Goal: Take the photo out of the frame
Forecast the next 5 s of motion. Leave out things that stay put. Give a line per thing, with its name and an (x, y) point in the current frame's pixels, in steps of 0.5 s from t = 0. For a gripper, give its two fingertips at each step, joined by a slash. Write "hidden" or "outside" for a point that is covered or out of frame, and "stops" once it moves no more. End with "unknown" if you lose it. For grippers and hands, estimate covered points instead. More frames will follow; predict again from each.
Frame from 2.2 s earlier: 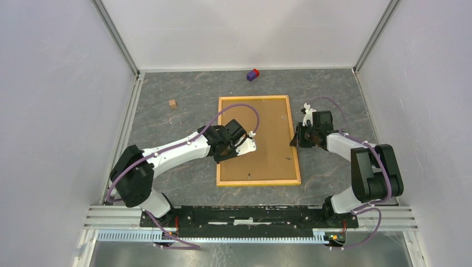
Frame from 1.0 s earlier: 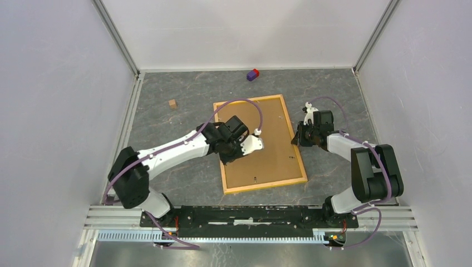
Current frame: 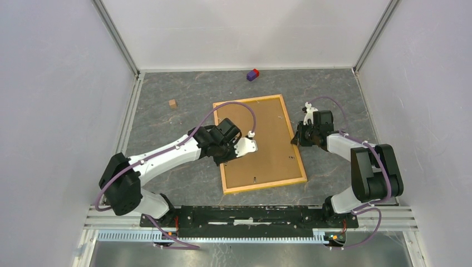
robot's left gripper: (226, 158)/(226, 161) (226, 159)/(227, 162) (228, 159)/(228, 161) (231, 158)/(232, 161) (233, 154)/(234, 157) (226, 120)/(228, 123) (220, 114)/(222, 116) (220, 110)/(222, 112) (218, 113)/(220, 115) stops

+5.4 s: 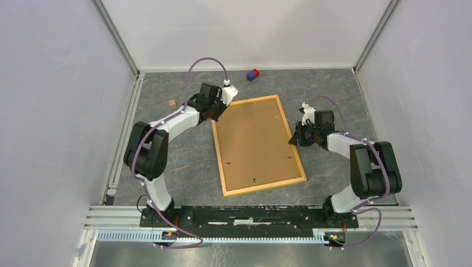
robot's right gripper: (290, 142)/(292, 142) (290, 142)/(292, 142) (290, 142)/(292, 142) (290, 142)/(292, 142) (290, 142)/(292, 142) (290, 142)/(292, 142) (290, 142)/(292, 142) (290, 142)/(292, 142) (291, 139)/(293, 139) (299, 120)/(305, 116) (293, 114)/(296, 111)

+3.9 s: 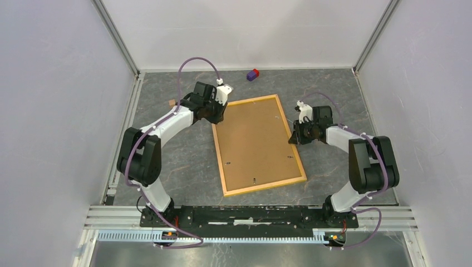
yellow wooden picture frame: (255, 144) (257, 143) (260, 143) (262, 142) (264, 147) stops
robot's left gripper: (220, 117)/(223, 119) (216, 115)/(218, 116) (215, 116)/(217, 117) (215, 117)/(217, 118) (217, 123)/(219, 124) (223, 124)/(225, 125) (229, 124)/(231, 125) (227, 129)/(230, 132) (224, 125)/(226, 126) (215, 111)/(217, 112) (223, 112)/(225, 115)
robot's right gripper: (291, 141)/(293, 141) (300, 122)/(303, 120) (294, 114)/(298, 111) (280, 114)/(281, 112) (271, 113)/(271, 110) (251, 125)/(252, 108) (234, 140)/(234, 133) (233, 137)/(233, 137) (236, 147)/(236, 133) (258, 183)/(257, 168) (256, 186)/(255, 173)

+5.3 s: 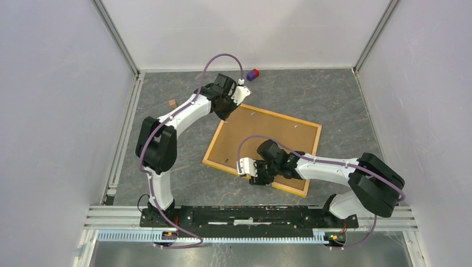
robot's left gripper: (225, 114)/(227, 116) (225, 113)/(227, 115) (226, 116)/(227, 119) (226, 120)/(227, 122) (227, 120)/(229, 123) (231, 121)/(233, 123) (225, 121)/(226, 123) (226, 118)/(228, 120) (228, 120)/(230, 122) (231, 126)/(233, 128) (231, 137)/(232, 139)
robot's right gripper: (256, 184)/(255, 173) (255, 182)/(253, 173) (253, 181)/(253, 175) (253, 180)/(252, 175) (253, 180)/(253, 175) (253, 180)/(253, 176) (253, 180)/(253, 176) (253, 180)/(253, 176) (254, 182)/(253, 172) (248, 139)/(250, 125) (236, 149)/(236, 138)

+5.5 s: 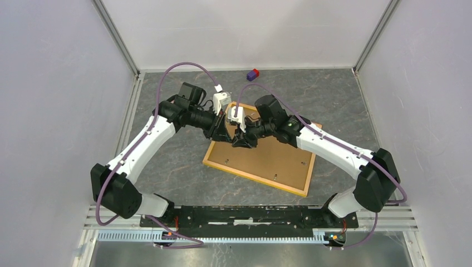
yellow wooden picture frame: (265, 147) (265, 147) (265, 147) (265, 147) (265, 147) (265, 147) (265, 147) (265, 147) (265, 147) (264, 143) (258, 137)
orange-handled screwdriver: hidden (237, 125) (280, 99) (321, 98) (330, 100) stops
robot's left gripper: (231, 139)/(232, 141) (224, 130)/(233, 140) (207, 116)/(223, 124) (207, 117)/(223, 124) (205, 116)/(221, 124) (202, 116)/(219, 125) (215, 134)/(223, 151) (247, 157)/(245, 178) (259, 166)/(256, 180) (258, 176)/(258, 177) (255, 163)/(255, 163)
robot's right gripper: (232, 144)/(232, 141) (236, 139)/(236, 139) (289, 105)/(289, 105) (335, 105)/(335, 105) (334, 110)/(336, 109) (331, 112)/(337, 109) (327, 109)/(337, 104) (321, 107)/(339, 93) (313, 127)/(329, 118) (305, 143)/(318, 140) (305, 145)/(314, 148)

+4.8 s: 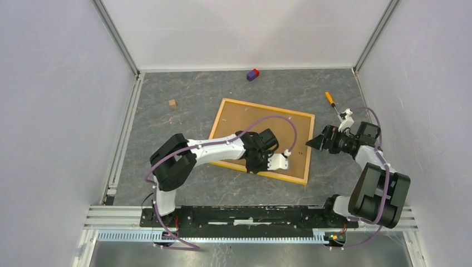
yellow wooden picture frame: (262, 139) (249, 131) (247, 133) (246, 132) (246, 132) (247, 131) (248, 127) (239, 120) (234, 122) (234, 125) (221, 123)
robot's left gripper: (256, 171)/(256, 171) (254, 159)/(254, 159) (250, 164)/(250, 164) (247, 143)/(250, 165) (250, 154)/(250, 174) (252, 147)/(252, 159) (251, 145)/(251, 148) (245, 126)/(245, 131) (244, 118)/(245, 123) (246, 108)/(249, 112) (229, 96)/(233, 98)
robot's right gripper: (307, 142)/(318, 144) (295, 154)/(302, 157) (290, 158)/(290, 159) (289, 159)/(290, 160) (289, 156)/(289, 158) (290, 158)/(290, 160) (291, 155)/(290, 162) (308, 136)/(307, 139) (307, 143)/(308, 144) stops

